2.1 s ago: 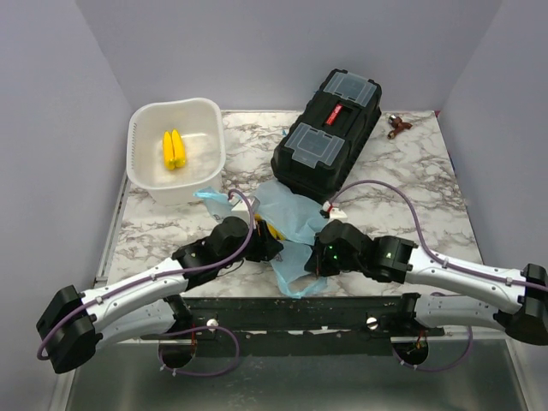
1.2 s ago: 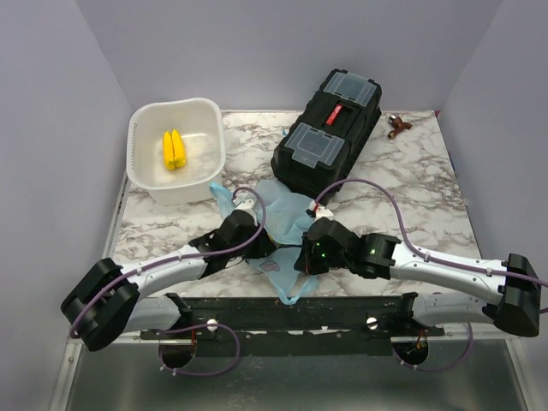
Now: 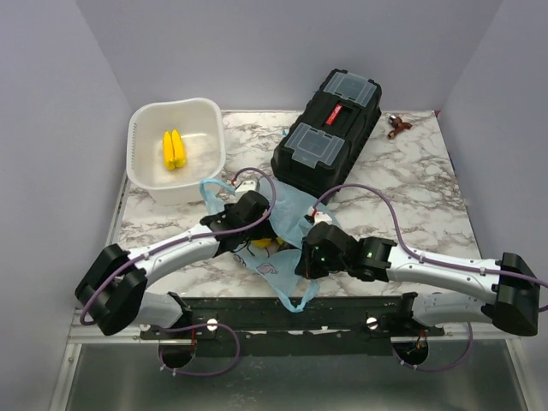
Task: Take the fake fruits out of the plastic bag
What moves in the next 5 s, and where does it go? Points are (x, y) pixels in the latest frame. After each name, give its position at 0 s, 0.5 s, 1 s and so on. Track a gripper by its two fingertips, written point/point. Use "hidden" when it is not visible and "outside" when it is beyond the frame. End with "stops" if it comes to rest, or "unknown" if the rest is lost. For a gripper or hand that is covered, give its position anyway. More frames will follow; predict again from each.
yellow fake lemon: (262, 241) (264, 244) (266, 253) (237, 234) (204, 195) (175, 163) (179, 170) (181, 178) stops
robot's left gripper: (249, 228)/(276, 227) (256, 234)/(271, 234) (260, 249)/(273, 251) (230, 230)/(245, 233) (160, 177)/(180, 170) (159, 161)/(174, 151) (169, 172)/(182, 162) (173, 189)/(185, 180) (170, 187)/(184, 176) (164, 182)/(182, 167) (175, 197)/(196, 182)

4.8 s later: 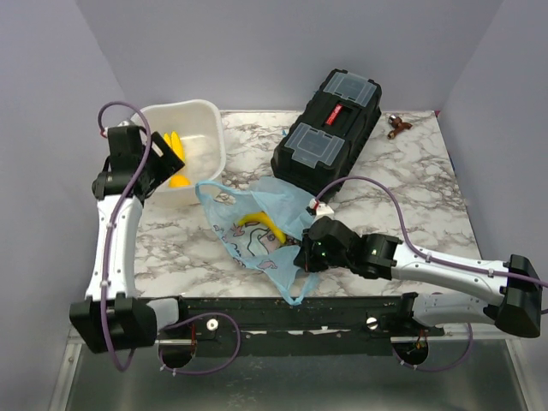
curved yellow fake banana: (263, 224) (263, 224) (263, 224) (263, 224) (264, 224) (264, 224) (266, 226) (270, 229) (272, 229) (271, 230) (273, 244)
robot's left gripper: (162, 178)/(182, 162) (206, 234)/(227, 224) (224, 250)/(240, 243) (220, 231)/(236, 229) (256, 254)/(271, 246) (266, 238)/(276, 228) (271, 239)/(280, 229) (280, 234)/(287, 227) (282, 223)/(282, 223) (283, 240)/(283, 240) (277, 269)/(278, 269)

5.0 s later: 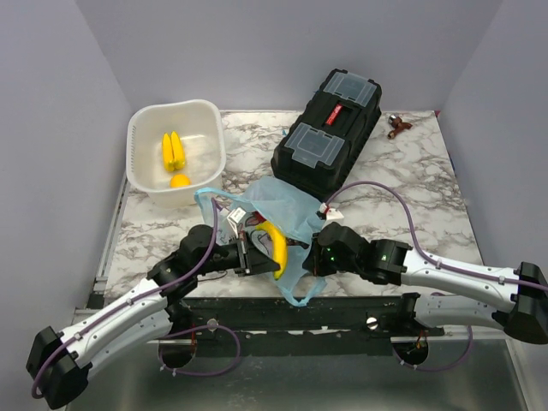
curved yellow fake banana: (275, 246) (237, 219) (199, 192) (173, 164) (169, 142) (186, 137) (198, 149) (207, 160) stops
robot's left gripper: (279, 266)/(279, 266) (267, 279)/(267, 279) (221, 223)/(222, 223) (178, 178)/(179, 178) (176, 152)/(177, 151) (194, 147)/(195, 146) (202, 158)/(203, 157) (207, 169)/(213, 167) (202, 162)/(211, 159) (213, 186)/(228, 184) (252, 235)/(263, 240)

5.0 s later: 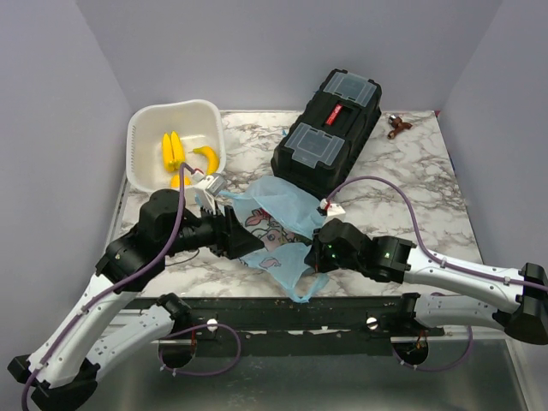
light blue plastic bag: (267, 229) (268, 229) (269, 230) (269, 229) (270, 229) (271, 229) (272, 226) stops
robot's left gripper: (252, 236)/(263, 241) (275, 247)/(289, 255) (268, 245)/(285, 245) (264, 229)/(283, 218) (264, 226)/(276, 211) (267, 215)/(276, 198) (269, 207)/(276, 195) (266, 205)/(275, 192) (271, 202)/(279, 188) (266, 199)/(276, 188) (275, 213)/(277, 212)

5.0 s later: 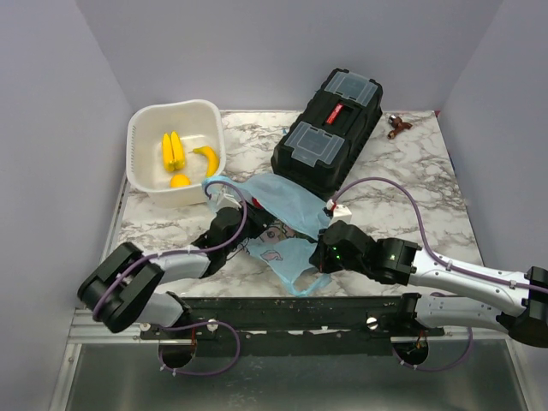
light blue plastic bag: (274, 224) (275, 225) (276, 223) (280, 219) (283, 218) (283, 219) (277, 222) (275, 222) stops
red fake tomato: (261, 205) (263, 212) hidden (274, 204) (279, 204) (281, 207) (288, 226) (275, 238) (221, 205) (183, 178) (181, 159)
robot's left gripper: (276, 214)/(277, 213) (260, 222)/(269, 219) (250, 212)/(273, 201) (254, 203)/(277, 191) (261, 201)/(280, 192) (267, 202)/(283, 198) (283, 230)/(293, 229) (271, 239)/(279, 245) (205, 209)/(224, 211) (166, 182)/(187, 173) (175, 150)/(191, 140)

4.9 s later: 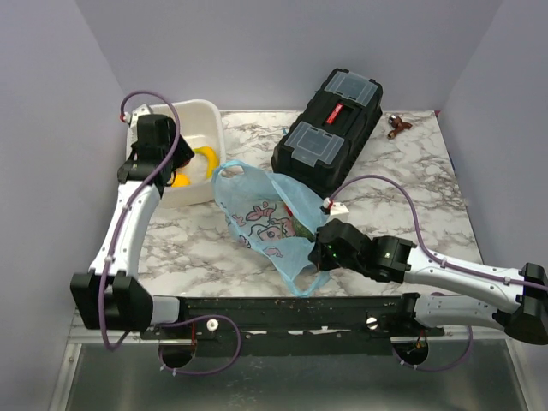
light blue plastic bag: (271, 222) (271, 222) (271, 222) (271, 222) (274, 226) (276, 228) (274, 226) (270, 224) (262, 225) (268, 231) (278, 238)
yellow fake lemon: (180, 182) (180, 182) (180, 182) (180, 182) hidden hidden (168, 187) stops
red fake tomato: (179, 158) (186, 162) (193, 166) (200, 170) (197, 173) stops
robot's left gripper: (168, 159)/(185, 149) (184, 159)/(199, 151) (192, 172)/(208, 166) (187, 168)/(208, 160) (186, 175)/(211, 164) (211, 227)/(233, 227) (248, 266)/(261, 270) (266, 258)/(282, 263) (242, 256)/(259, 257) (254, 268)/(272, 265) (270, 250)/(286, 248)
robot's right gripper: (310, 256)/(310, 256) (309, 253)/(309, 253) (307, 253)/(307, 253) (309, 253)/(309, 253) (311, 253)/(311, 253) (314, 273)/(314, 273) (308, 270)/(308, 270) (294, 260)/(295, 260) (254, 256)/(254, 256) (289, 273)/(289, 273) (311, 280)/(312, 280)

